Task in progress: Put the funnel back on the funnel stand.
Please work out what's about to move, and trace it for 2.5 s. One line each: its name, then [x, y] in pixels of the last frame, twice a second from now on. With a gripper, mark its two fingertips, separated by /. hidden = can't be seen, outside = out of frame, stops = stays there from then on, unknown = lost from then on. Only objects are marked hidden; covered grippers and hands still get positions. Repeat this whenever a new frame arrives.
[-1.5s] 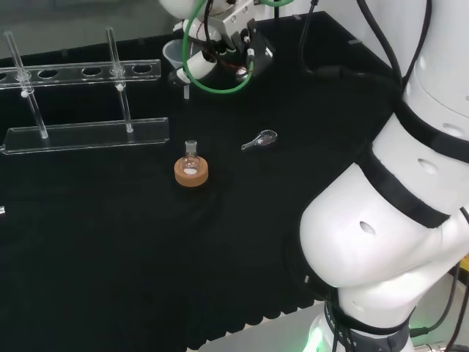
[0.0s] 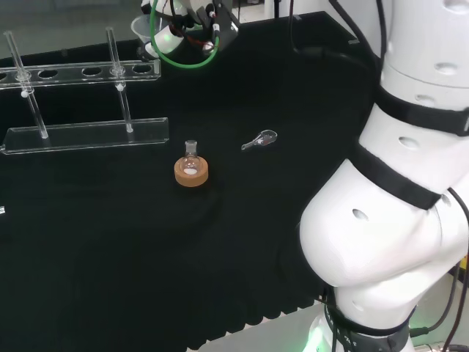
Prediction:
translucent plastic funnel: [151, 38] [147, 35] [142, 32] [141, 43] [140, 53] [139, 62]
robot gripper: [144, 54]/[157, 37] [140, 50]/[152, 33] [136, 45]/[148, 30] [135, 55]/[147, 40] [133, 65]/[145, 50] [132, 73]/[144, 58]

